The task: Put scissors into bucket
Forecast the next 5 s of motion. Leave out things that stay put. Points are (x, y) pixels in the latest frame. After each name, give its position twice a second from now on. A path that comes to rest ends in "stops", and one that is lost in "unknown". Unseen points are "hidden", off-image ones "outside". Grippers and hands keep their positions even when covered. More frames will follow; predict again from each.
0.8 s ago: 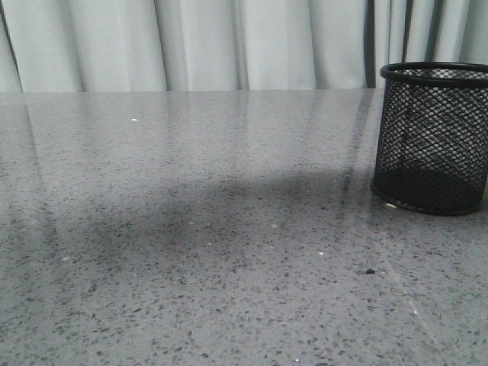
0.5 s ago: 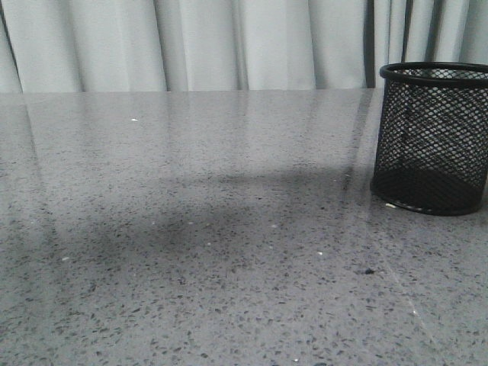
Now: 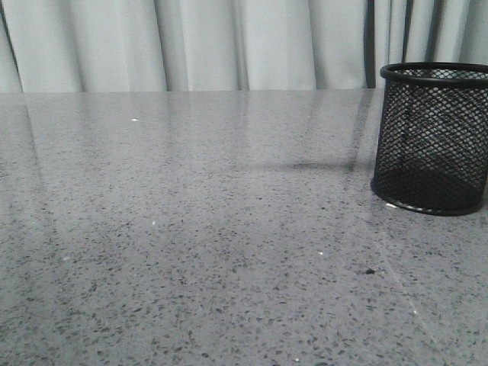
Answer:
grey and orange scissors: hidden (466, 34) (435, 57) (421, 70) (435, 94) (441, 103) stops

